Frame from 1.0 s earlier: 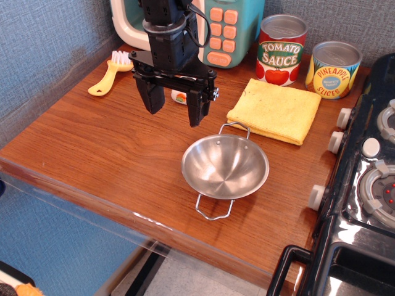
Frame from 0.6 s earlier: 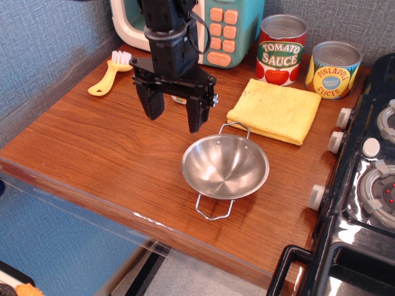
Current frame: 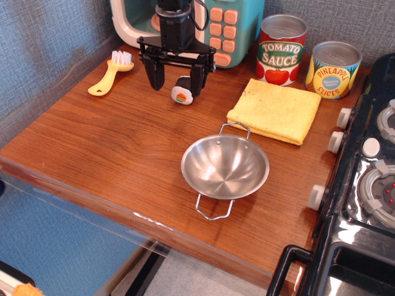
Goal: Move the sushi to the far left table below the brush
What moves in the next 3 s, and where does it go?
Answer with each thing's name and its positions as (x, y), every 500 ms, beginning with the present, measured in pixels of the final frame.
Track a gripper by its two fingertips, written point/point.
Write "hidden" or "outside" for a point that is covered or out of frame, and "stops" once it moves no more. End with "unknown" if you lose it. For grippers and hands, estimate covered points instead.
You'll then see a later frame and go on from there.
toy sushi roll: (184, 90) (180, 88) (183, 90) (136, 81) (68, 112) (67, 133) (69, 144)
black robot gripper: (157, 89)/(196, 96) (159, 98)/(195, 104) (170, 101)/(193, 105) (122, 91)/(149, 95) (54, 124)/(83, 128) (51, 129)/(85, 135) (50, 117)/(94, 124)

